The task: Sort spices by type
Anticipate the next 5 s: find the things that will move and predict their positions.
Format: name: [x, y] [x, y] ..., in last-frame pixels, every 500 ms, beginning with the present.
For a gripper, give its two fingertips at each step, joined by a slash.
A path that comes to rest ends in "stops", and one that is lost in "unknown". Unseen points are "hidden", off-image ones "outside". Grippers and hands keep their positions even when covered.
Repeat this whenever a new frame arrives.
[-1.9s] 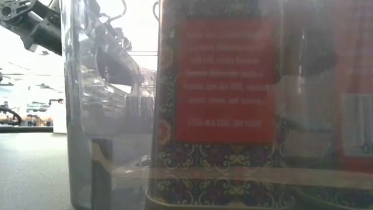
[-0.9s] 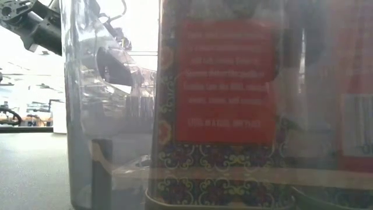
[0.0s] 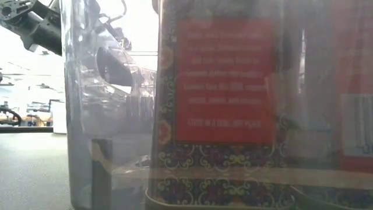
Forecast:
left gripper: [160, 99]/[160, 88] [160, 99]/[160, 88] [160, 99]/[160, 88] [160, 99]/[160, 88] [160, 100]/[160, 89] [159, 102]/[159, 91] [157, 104]/[158, 94] [151, 110]/[154, 101] [148, 112]/[151, 104] [145, 115]/[149, 107] [145, 116]/[148, 107]

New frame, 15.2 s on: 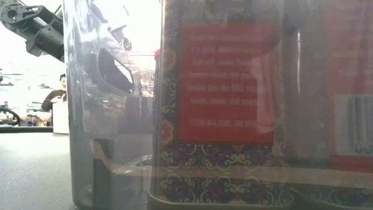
left gripper: [142, 116]/[147, 107] [140, 117]/[146, 109] [140, 117]/[146, 109] [140, 117]/[146, 109] [140, 117]/[146, 109] [140, 117]/[146, 109] [141, 114]/[147, 105] [146, 92]/[150, 79] [152, 44]/[151, 24] [167, 52]/[169, 33] [177, 76]/[184, 61]

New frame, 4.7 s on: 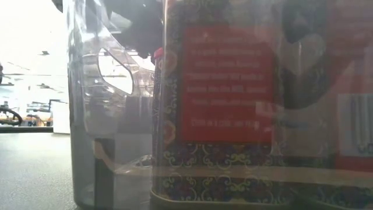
small pale spice jar: hidden hidden hidden hidden hidden hidden hidden hidden [119, 80] [103, 99] [102, 106]
left gripper: [174, 65]/[181, 50] [180, 83]/[186, 68] [184, 94]/[189, 80] [184, 96]/[189, 82] [184, 94]/[188, 82] [184, 92]/[188, 83] [176, 81]/[181, 72] [161, 72]/[167, 64] [121, 72]/[131, 67] [105, 90]/[116, 84] [102, 97]/[114, 91]

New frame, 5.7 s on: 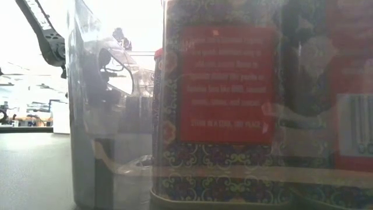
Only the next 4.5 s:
left gripper: [98, 106]/[111, 101] [94, 106]/[115, 101] [99, 93]/[119, 85] [97, 69]/[117, 62] [105, 41]/[124, 31] [93, 13]/[109, 7] outside outside outside outside

